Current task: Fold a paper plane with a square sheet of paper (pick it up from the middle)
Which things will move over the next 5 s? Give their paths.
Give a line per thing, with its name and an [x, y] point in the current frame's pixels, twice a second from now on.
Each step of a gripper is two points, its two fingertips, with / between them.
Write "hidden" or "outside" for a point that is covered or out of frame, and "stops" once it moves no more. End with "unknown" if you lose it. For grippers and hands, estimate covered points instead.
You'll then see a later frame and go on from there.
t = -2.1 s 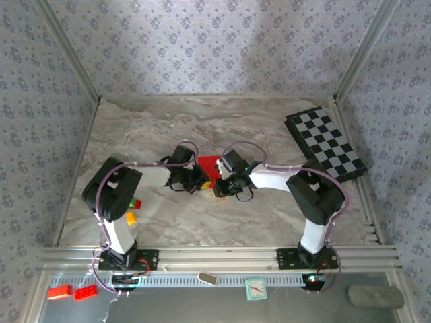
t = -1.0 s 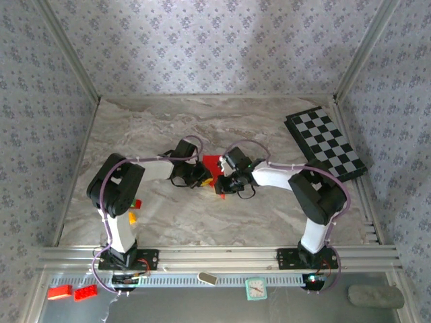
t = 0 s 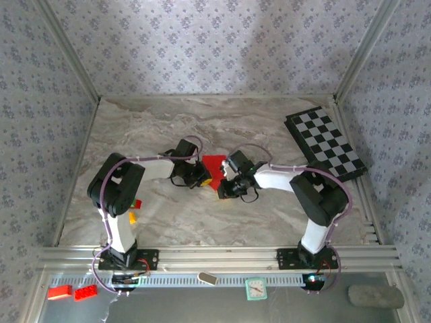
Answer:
robot's left gripper: [209, 182]/[210, 180] [209, 181]/[210, 180] [209, 181]/[211, 179] [211, 180]/[214, 178] [212, 184]/[214, 183] [205, 177]/[208, 176] [196, 168]/[199, 167] [192, 173]/[198, 167] [201, 178]/[206, 172] [204, 180]/[209, 175] [209, 178]/[212, 174]
robot's right gripper: [219, 196]/[221, 196] [221, 193]/[223, 193] [219, 192]/[220, 191] [220, 191]/[221, 191] [220, 191]/[221, 191] [221, 191]/[222, 191] [223, 190]/[224, 190] [219, 179]/[221, 178] [223, 181]/[226, 181] stops

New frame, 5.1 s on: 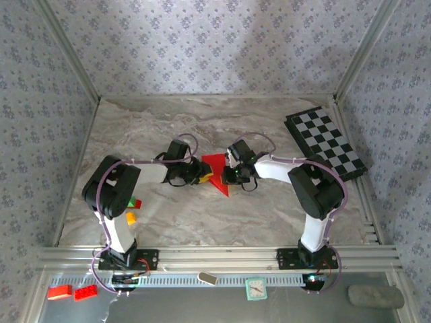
red folded paper: [215, 172] [216, 171] [215, 170] [213, 170] [211, 170] [210, 170] [207, 172] [202, 174] [199, 176] stops
robot's left gripper: [210, 177]/[213, 174] [210, 174]/[211, 173] [208, 176]/[208, 176] [207, 174]/[208, 173] [207, 174]/[208, 173] [206, 175]/[207, 174] [203, 174]/[206, 170] [186, 177]/[191, 170] [194, 181]/[197, 177] [195, 184]/[197, 181] [194, 186]/[196, 184]
robot's right gripper: [224, 181]/[227, 181] [225, 180]/[228, 180] [230, 172]/[239, 172] [226, 183]/[238, 176] [216, 189]/[225, 181] [218, 187]/[224, 180] [219, 184]/[221, 181] [216, 184]/[216, 183] [214, 184]/[214, 183] stops

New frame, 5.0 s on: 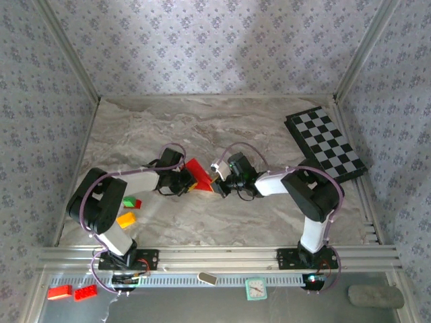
robot's left gripper: [194, 186]/[196, 184] [193, 184]/[194, 182] [192, 181]/[195, 178] [195, 182]/[199, 178] [196, 182]/[202, 177] [197, 182]/[204, 176] [197, 182]/[205, 176] [199, 169]/[204, 165] [204, 172]/[208, 168] stops

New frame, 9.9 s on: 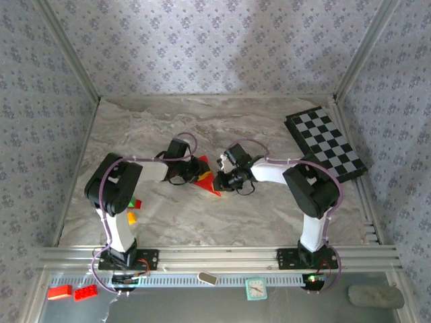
robot's left gripper: [207, 174]/[210, 171] [208, 175]/[211, 171] [206, 176]/[209, 173] [206, 176]/[209, 173] [206, 176]/[209, 173] [206, 175]/[210, 172] [205, 173]/[209, 169] [202, 171]/[205, 168] [190, 160]/[193, 158] [183, 145]/[187, 143] [206, 168]/[208, 166]
robot's right gripper: [214, 189]/[216, 189] [216, 190]/[217, 190] [217, 191]/[218, 191] [224, 197]/[226, 197] [215, 187]/[217, 187] stops

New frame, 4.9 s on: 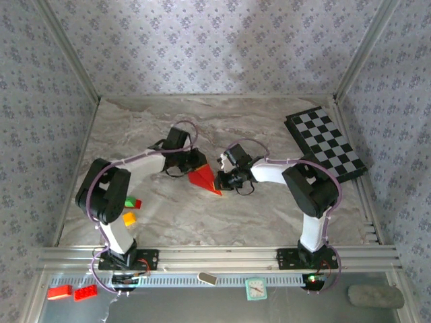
robot's left gripper: [203, 164]/[206, 163] [203, 172]/[204, 171] [198, 168]/[199, 167] [197, 167]/[198, 167] [197, 167]/[198, 166] [197, 167]/[198, 166] [197, 167]/[198, 166] [197, 162]/[203, 158] [176, 161]/[185, 150] [170, 171]/[184, 155] [169, 169]/[183, 154]
robot's right gripper: [216, 189]/[217, 189] [216, 189]/[217, 189] [216, 188]/[216, 188] [204, 175]/[204, 175] [202, 176]/[202, 176] [209, 182]/[209, 182] [223, 194]/[223, 194] [224, 185]/[227, 185] [212, 174]/[218, 174] [207, 172]/[210, 172] [206, 167]/[209, 167]

